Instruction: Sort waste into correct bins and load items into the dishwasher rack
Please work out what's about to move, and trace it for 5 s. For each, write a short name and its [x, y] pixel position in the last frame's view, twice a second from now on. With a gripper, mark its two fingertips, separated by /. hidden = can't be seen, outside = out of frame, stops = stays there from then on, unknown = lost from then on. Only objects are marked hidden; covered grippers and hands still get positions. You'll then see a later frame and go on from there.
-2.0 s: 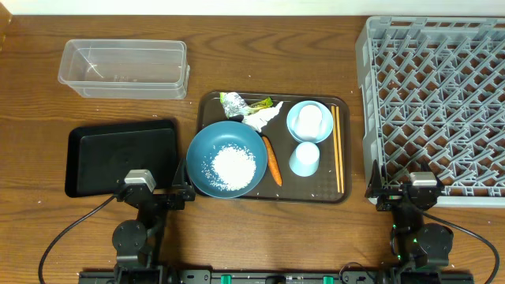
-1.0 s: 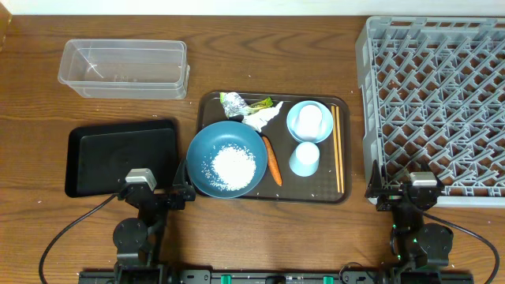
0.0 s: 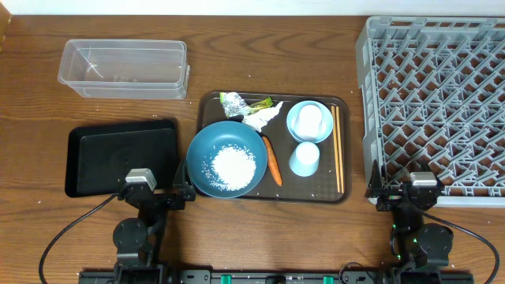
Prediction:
robot's left gripper: [147, 162]/[185, 160] [147, 162]/[185, 160] [147, 162]/[185, 160] [147, 162]/[185, 160] [147, 162]/[185, 160] [147, 162]/[185, 160] [149, 161]/[187, 160] [194, 169]/[211, 171] [196, 181]/[216, 181] [188, 175]/[223, 168] [213, 163]/[253, 167]

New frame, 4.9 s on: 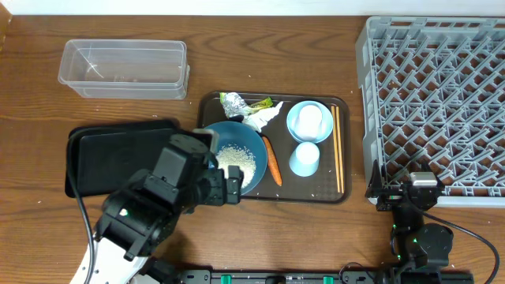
dark blue plate: [226, 159] [226, 159] [226, 159] [226, 159] [226, 159] [226, 159] [226, 159] [224, 159] [219, 157] [206, 146] [193, 136]
pile of white rice: [233, 167] [233, 167] [233, 167] [233, 167] [233, 167] [233, 167] [233, 167] [230, 166] [226, 164] [211, 151] [197, 139]
robot's left gripper: [205, 169]/[246, 173] [239, 172]/[279, 181] [236, 164]/[274, 172] [238, 163]/[274, 172] [238, 167]/[271, 177] [241, 167]/[271, 176] [245, 171]/[265, 177] [252, 172]/[261, 175] [257, 172]/[258, 173] [259, 164]/[260, 164] [236, 140]/[237, 140]

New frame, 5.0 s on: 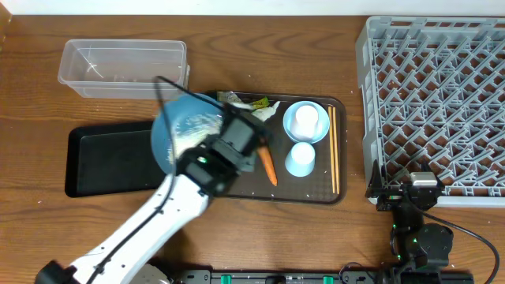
dark blue plate: [193, 136] [157, 129] [134, 130] [122, 134] [131, 136] [119, 130] [117, 130] [112, 132] [110, 131] [114, 133] [117, 129]
pile of white rice: [197, 139] [166, 143] [142, 150] [124, 158] [124, 166] [119, 166] stops
robot's left gripper: [236, 140]/[237, 140] [191, 118]/[192, 118] [163, 105]/[164, 104] [136, 108]/[136, 108] [138, 110]/[138, 109] [112, 105]/[112, 105] [113, 106]/[113, 106] [102, 109]/[101, 109] stops

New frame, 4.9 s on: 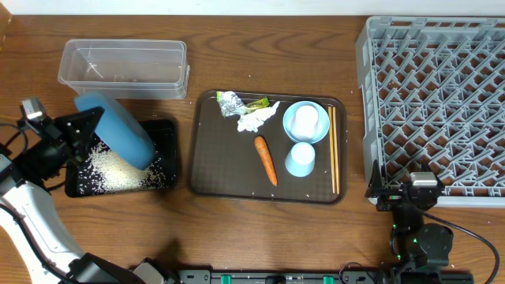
dark blue plate: [114, 130] [126, 124] [178, 145] [217, 158] [225, 157] [221, 161] [223, 159] stops
robot's left gripper: [101, 110]/[101, 110] [126, 108]/[126, 108] [218, 153]/[218, 153] [259, 160]/[260, 160] [261, 163]/[262, 163] [255, 161]/[264, 163] [253, 160]/[265, 162] [240, 167]/[277, 172] [166, 177]/[203, 162] [154, 178]/[190, 159] [154, 178]/[190, 159]
robot's right gripper: [375, 161]/[420, 161] [375, 161]/[420, 161] [375, 161]/[420, 161] [375, 161]/[420, 161] [375, 161]/[420, 161] [375, 161]/[419, 161] [375, 161]/[420, 161] [375, 161]/[420, 161] [375, 161]/[419, 161] [375, 161]/[419, 161] [336, 183]/[359, 166]

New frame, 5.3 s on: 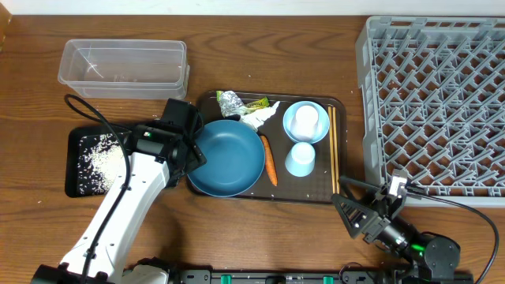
light blue cup: [301, 159] [301, 159] [301, 159] [301, 159] [301, 159] [301, 159] hidden hidden hidden hidden [485, 143]
robot's right gripper: [333, 196]/[339, 180] [337, 182]/[349, 182] [335, 157]/[366, 163] [291, 151]/[327, 146] [286, 150]/[320, 147] [286, 157]/[315, 155] [291, 155]/[313, 153] [308, 133]/[333, 134] [434, 96]/[461, 111] outside [494, 120]/outside

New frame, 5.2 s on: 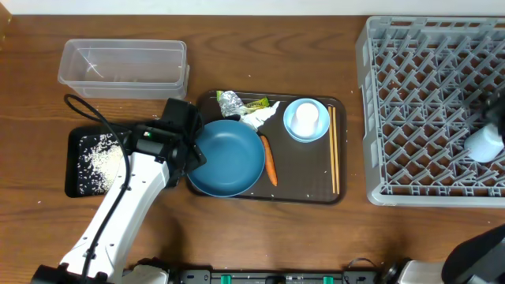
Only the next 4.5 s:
pale pink cup: [305, 119] [305, 119] [305, 119] [305, 119] [305, 119] [315, 108] [394, 87] [492, 80] hidden hidden
robot's right gripper: [489, 102]/outside [355, 58]/[392, 70] [297, 91]/[332, 94] [290, 108]/[325, 111] [292, 115]/[323, 118] [298, 115]/[320, 117] [384, 52]/[410, 63] outside outside outside

